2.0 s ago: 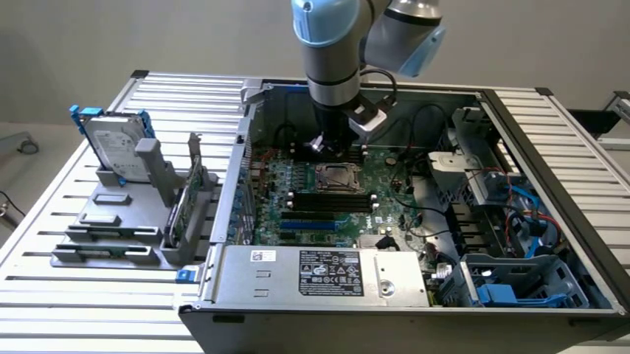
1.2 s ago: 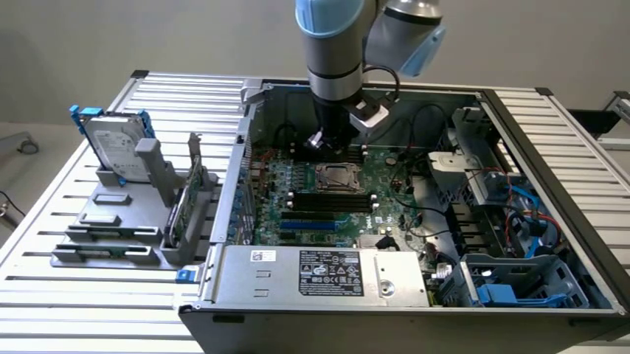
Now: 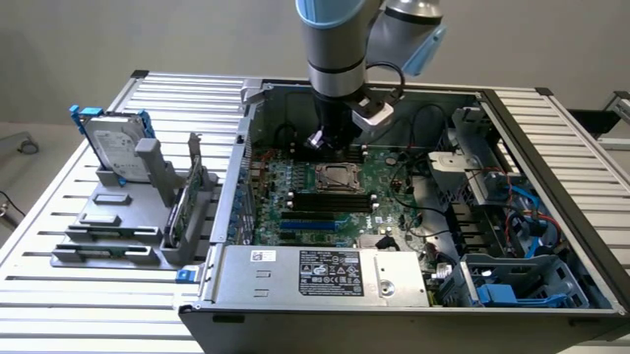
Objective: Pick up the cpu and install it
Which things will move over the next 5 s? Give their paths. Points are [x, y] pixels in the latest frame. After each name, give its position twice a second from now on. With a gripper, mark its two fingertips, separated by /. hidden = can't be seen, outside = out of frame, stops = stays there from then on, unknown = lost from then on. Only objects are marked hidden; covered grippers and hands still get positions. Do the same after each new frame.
gripper: [344, 155]/[344, 155] [343, 159]/[344, 159] [342, 162]/[342, 162] [339, 165]/[339, 165] [334, 169]/[334, 169] [333, 172]/[333, 172] [331, 175]/[331, 174] stops

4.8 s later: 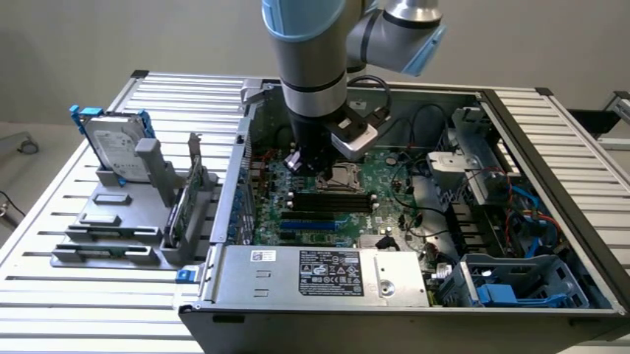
gripper: [327, 176]/[327, 175] [326, 177]/[326, 177] [325, 178]/[325, 177] [323, 179]/[323, 179] [319, 179]/[319, 179] [317, 180]/[318, 180] [317, 183]/[317, 182] [315, 184]/[316, 184] stops

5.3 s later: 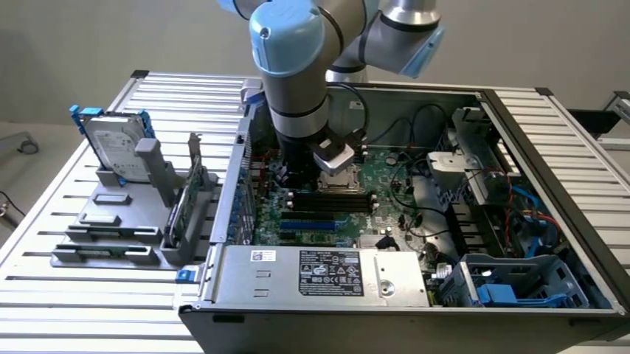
gripper: [313, 187]/[313, 187] [313, 188]/[313, 188] [313, 189]/[313, 189] [313, 187]/[313, 186] [313, 182]/[313, 182] [311, 178]/[311, 178] [310, 176]/[310, 175] [309, 174]/[309, 173] [308, 171]/[308, 170] stops

